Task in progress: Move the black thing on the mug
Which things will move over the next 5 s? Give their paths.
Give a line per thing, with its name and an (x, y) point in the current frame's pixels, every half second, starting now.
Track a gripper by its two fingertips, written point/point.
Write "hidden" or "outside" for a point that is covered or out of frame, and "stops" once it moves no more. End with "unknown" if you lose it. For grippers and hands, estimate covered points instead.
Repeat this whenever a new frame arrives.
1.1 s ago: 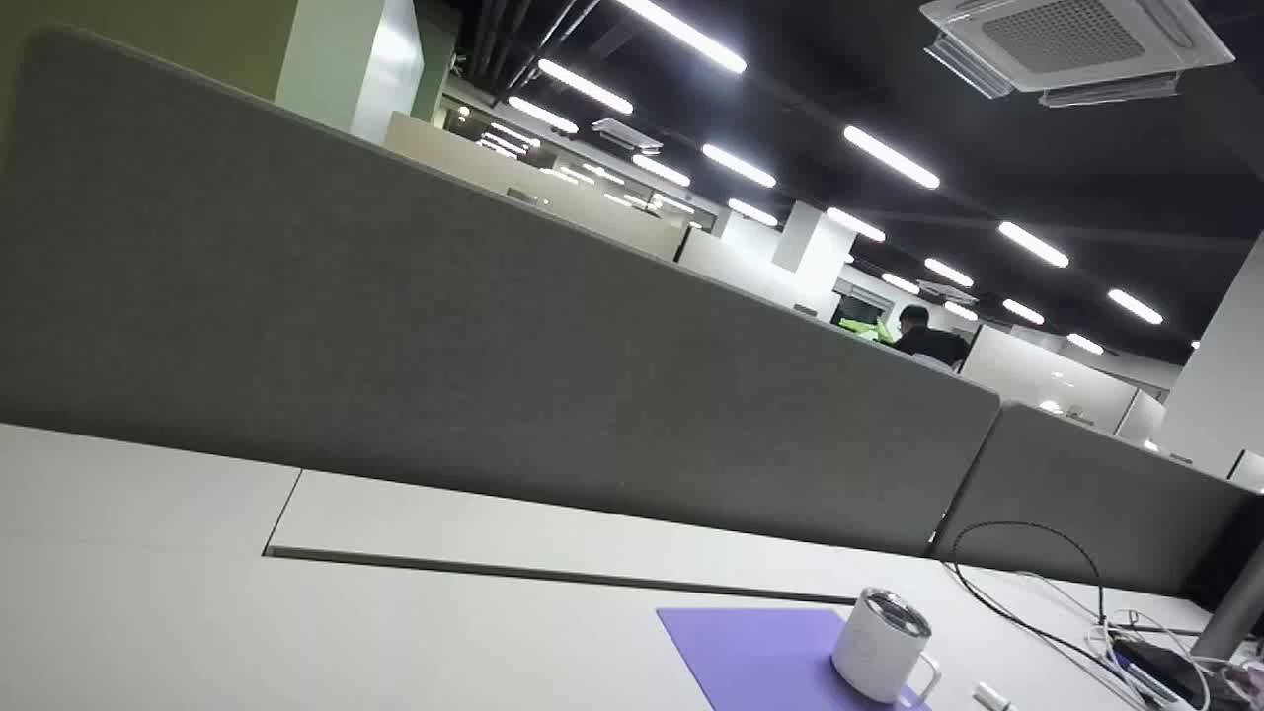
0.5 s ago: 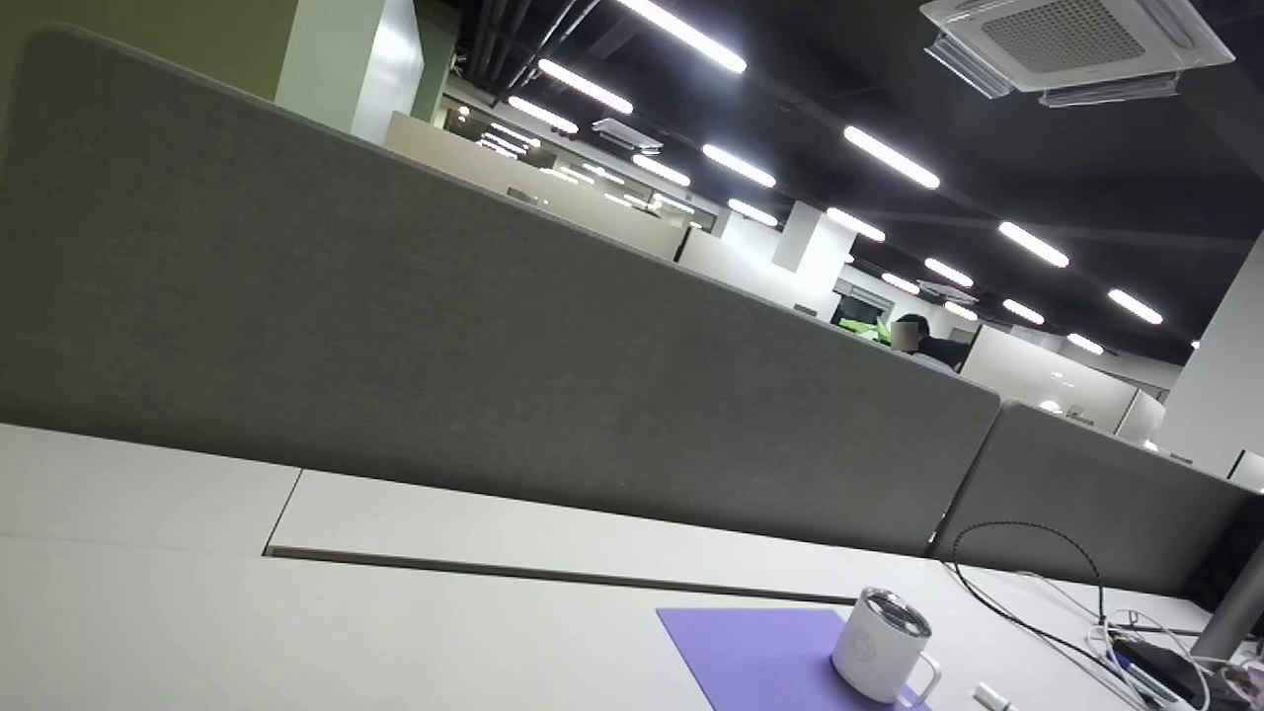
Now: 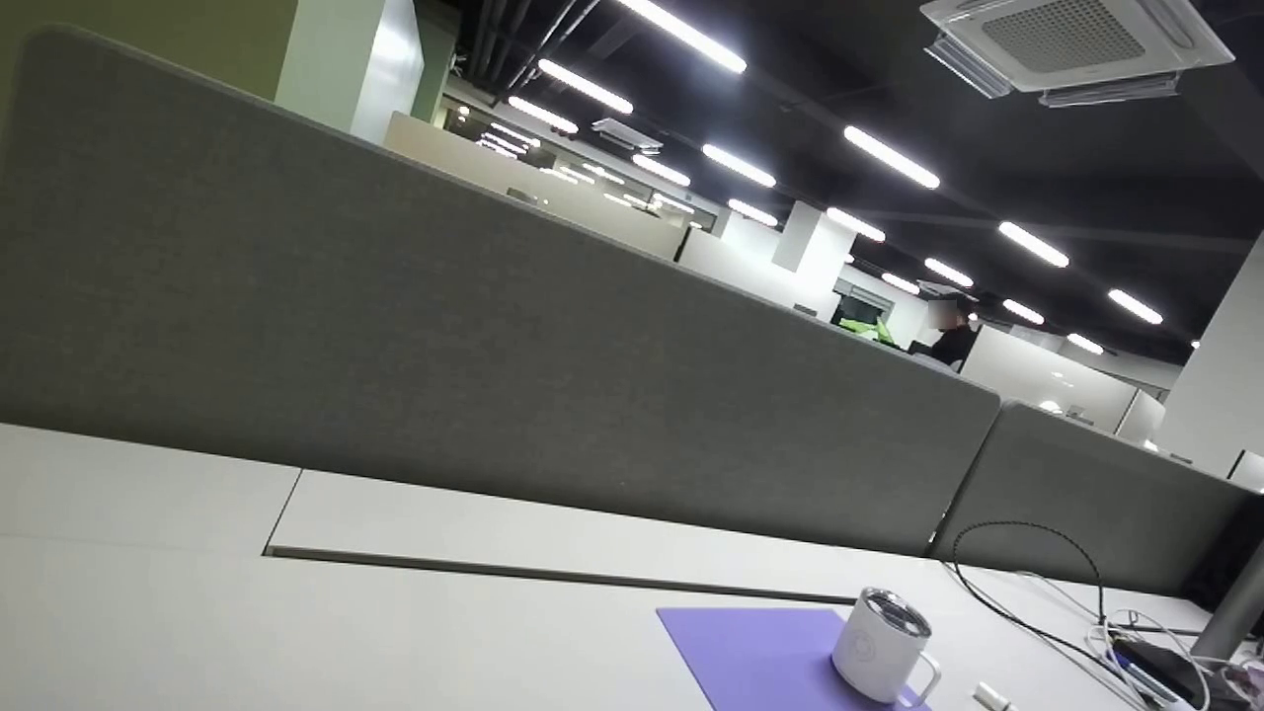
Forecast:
gripper: outside (1248, 429)/(1205, 460) (1209, 415)/(1160, 442) (1187, 419)/(1143, 448) (1015, 472)/(997, 510) (955, 508)/(947, 539) (941, 557)/(939, 565) (936, 579)/(936, 579) (914, 595)/(914, 595) (902, 601)/(901, 601) (894, 608)/(894, 608)

